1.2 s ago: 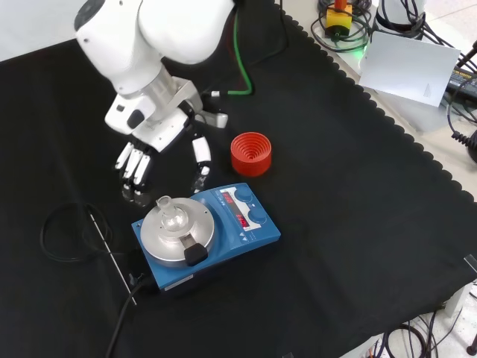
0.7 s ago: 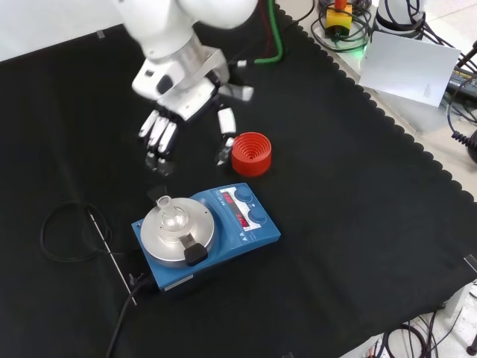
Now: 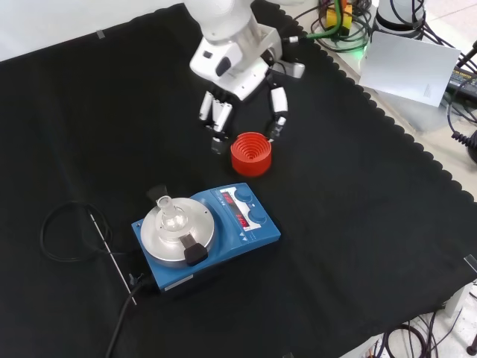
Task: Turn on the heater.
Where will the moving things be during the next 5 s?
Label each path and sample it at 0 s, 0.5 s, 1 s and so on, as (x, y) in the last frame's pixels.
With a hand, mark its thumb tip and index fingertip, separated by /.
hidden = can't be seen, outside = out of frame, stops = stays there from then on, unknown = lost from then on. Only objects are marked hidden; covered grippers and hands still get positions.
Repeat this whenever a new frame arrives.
white five-fingered robot hand: (271, 139)/(218, 150) (281, 152)/(241, 168) (290, 162)/(255, 183) (295, 171)/(262, 195) (292, 175)/(259, 202) (286, 177)/(255, 206) (285, 180)/(255, 209) (286, 181)/(256, 211) stops

